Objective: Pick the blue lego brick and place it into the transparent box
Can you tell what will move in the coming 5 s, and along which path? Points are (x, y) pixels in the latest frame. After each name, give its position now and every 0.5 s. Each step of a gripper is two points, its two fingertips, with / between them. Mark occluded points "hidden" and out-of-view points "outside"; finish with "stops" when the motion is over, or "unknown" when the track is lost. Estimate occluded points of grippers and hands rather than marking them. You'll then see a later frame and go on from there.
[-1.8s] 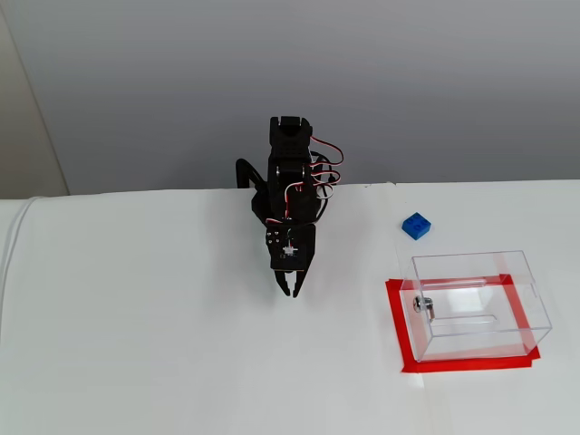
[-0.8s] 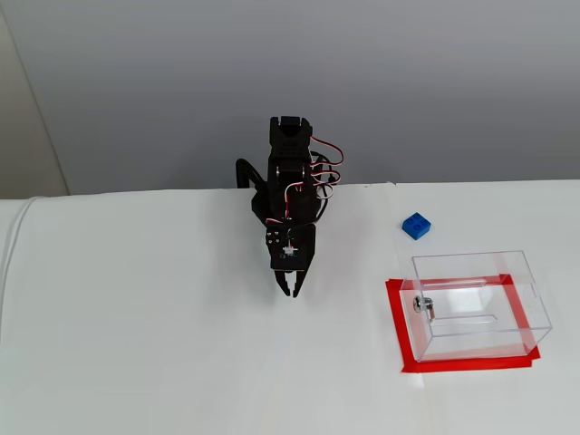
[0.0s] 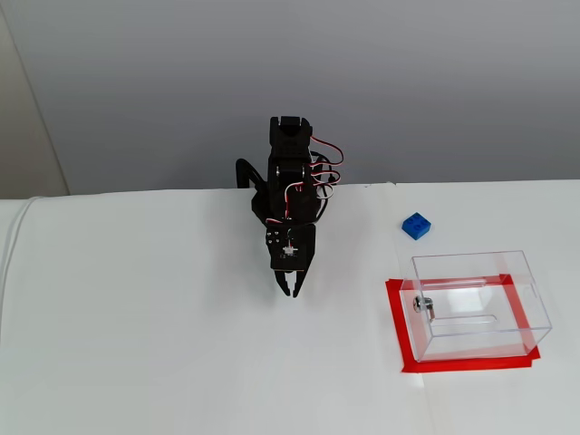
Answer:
black robot gripper: (289, 295)/(295, 296) (289, 295)/(295, 296) (289, 295)/(295, 296) (289, 295)/(295, 296) (289, 295)/(295, 296) (289, 295)/(295, 296) (289, 295)/(295, 296) (289, 295)/(295, 296) (294, 290)/(300, 291) (299, 285)/(305, 285) (343, 266)/(349, 265)

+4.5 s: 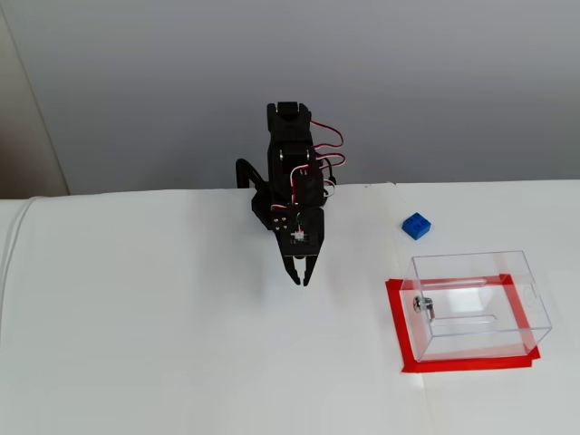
black robot gripper: (299, 285)/(305, 285) (343, 266)/(349, 265) (379, 240)/(383, 237) (395, 217)/(399, 214) (424, 202)/(427, 198) (432, 203)/(435, 198) (414, 211)/(418, 206) (401, 222)/(411, 210) (399, 233)/(416, 211) (406, 234)/(426, 209) (407, 235)/(428, 210)

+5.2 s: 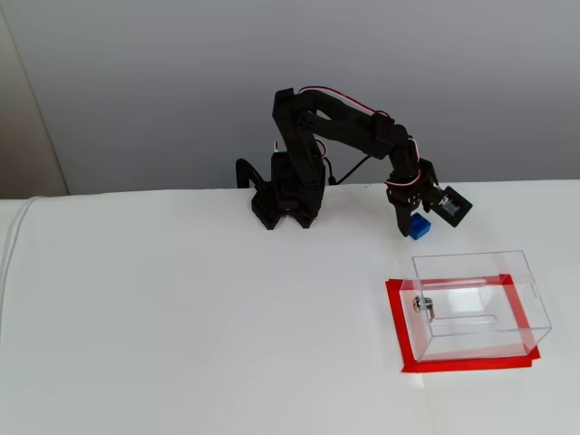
blue lego brick: (416, 226) (416, 226) (421, 227) (427, 227) stops
black robot gripper: (405, 237)/(427, 212) (399, 237)/(422, 214) (402, 239)/(423, 217) (409, 240)/(430, 216) (417, 238)/(438, 214) (426, 239)/(447, 214) (421, 240)/(442, 215) (419, 239)/(440, 215) (416, 241)/(436, 219) (414, 242)/(434, 221) (420, 236)/(434, 220)

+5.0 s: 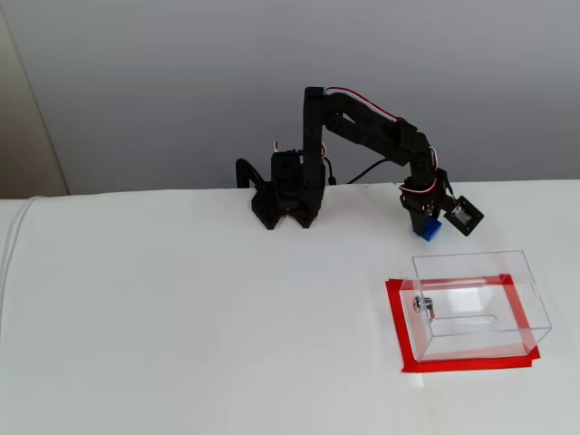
blue lego brick: (429, 228) (429, 228) (448, 211) (459, 184) (461, 186) (452, 218) (463, 246) (474, 267) (472, 315) (489, 316) (489, 316)
black robot gripper: (420, 236)/(434, 220) (420, 236)/(434, 220) (440, 220)/(452, 203) (453, 194)/(461, 175) (456, 196)/(463, 175) (445, 227)/(456, 208) (454, 255)/(467, 235) (466, 267)/(478, 247) (465, 272)/(478, 249) (469, 267)/(482, 245) (476, 227)/(481, 222)

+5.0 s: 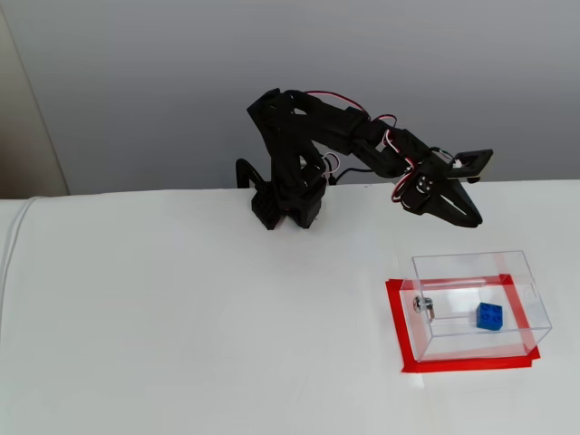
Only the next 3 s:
black robot gripper: (476, 227)/(481, 222) (392, 231)/(398, 229) (329, 264)/(336, 265) (304, 291)/(310, 292) (293, 295)/(298, 296) stops

